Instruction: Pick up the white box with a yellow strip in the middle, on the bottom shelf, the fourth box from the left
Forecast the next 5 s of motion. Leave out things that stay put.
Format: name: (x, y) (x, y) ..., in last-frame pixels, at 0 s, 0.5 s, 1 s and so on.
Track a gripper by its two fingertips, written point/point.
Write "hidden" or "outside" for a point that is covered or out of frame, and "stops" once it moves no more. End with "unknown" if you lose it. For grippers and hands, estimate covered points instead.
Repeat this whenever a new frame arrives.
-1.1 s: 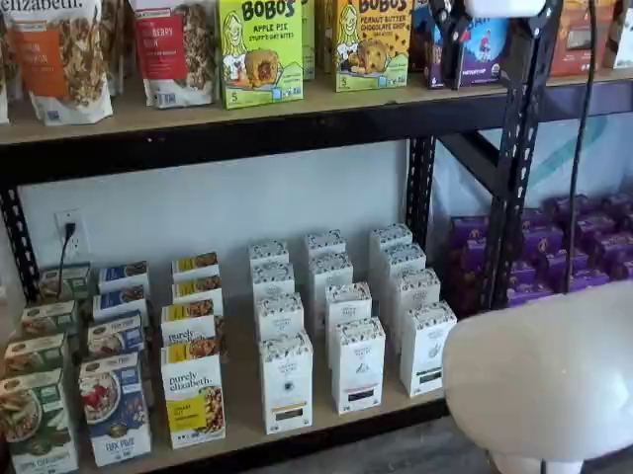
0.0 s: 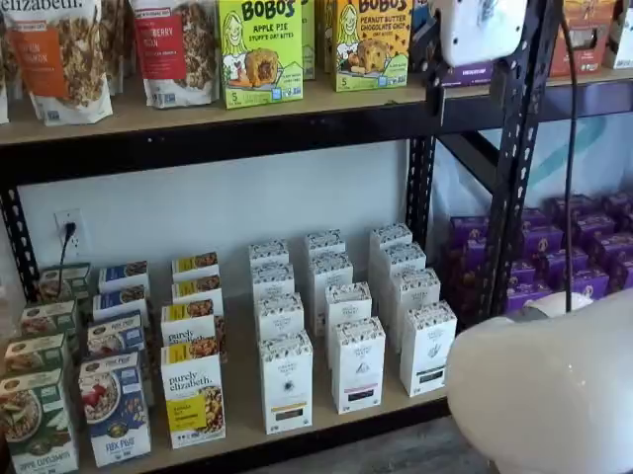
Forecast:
gripper: (436, 116)/(495, 102) (410, 154)/(464, 141) (391, 197)/(442, 187) (381, 224)/(431, 214) (373, 254)/(421, 244) (360, 276)/(407, 265) (345, 287)/(390, 277) (334, 299)/(378, 289) (328, 315)/(370, 304) (318, 324)/(360, 313) (313, 328)/(353, 319)

